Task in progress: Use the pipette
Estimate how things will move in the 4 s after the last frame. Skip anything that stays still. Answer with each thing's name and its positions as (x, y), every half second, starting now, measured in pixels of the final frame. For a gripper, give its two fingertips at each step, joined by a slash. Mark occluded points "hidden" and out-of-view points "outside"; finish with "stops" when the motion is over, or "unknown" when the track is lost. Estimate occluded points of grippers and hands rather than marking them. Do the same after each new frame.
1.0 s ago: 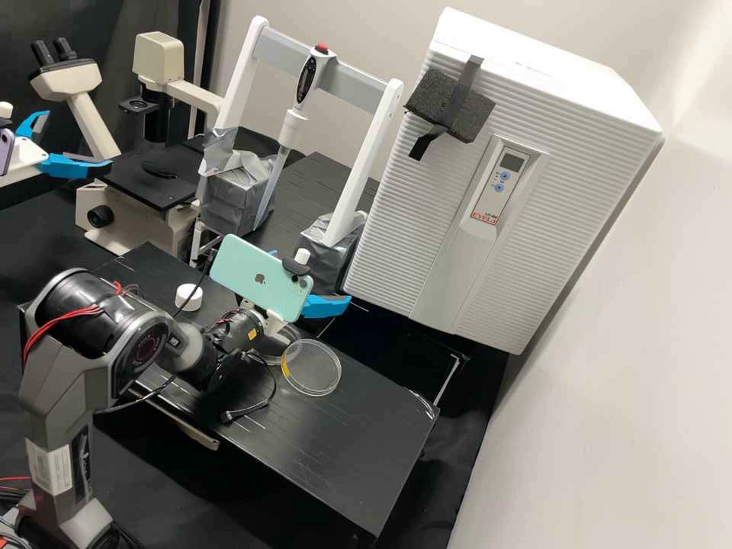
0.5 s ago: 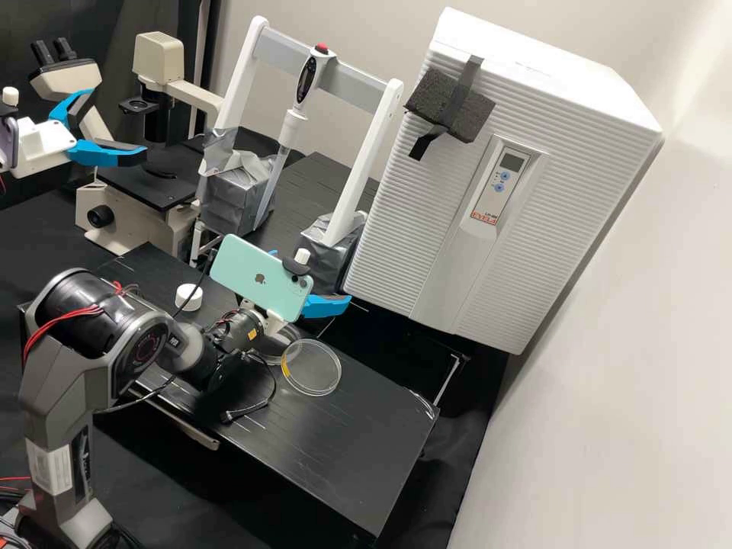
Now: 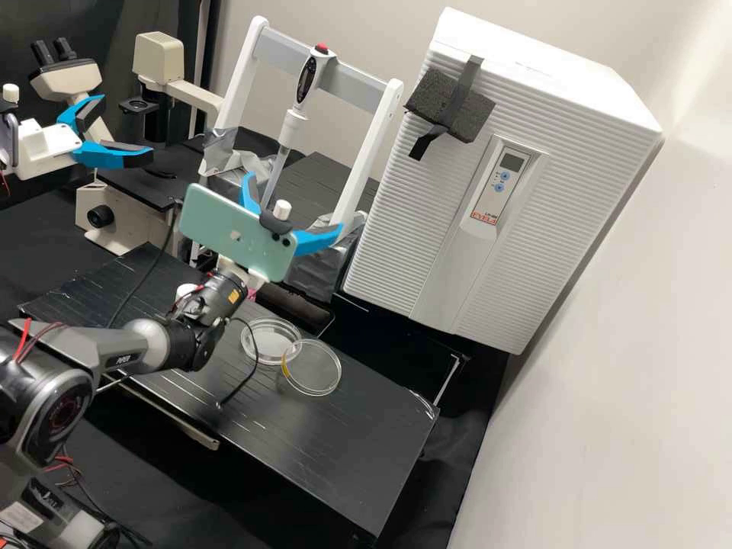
robot's left gripper: (135, 154)/(90, 104) (144, 156)/(102, 112) stops
robot's right gripper: (339, 229)/(252, 178) (326, 153)/(234, 107) (301, 119)/(279, 109) (317, 119)/(296, 109) (317, 122)/(297, 112) (318, 122)/(298, 112) (318, 123)/(297, 113) (318, 124)/(297, 114) (312, 122)/(291, 112)

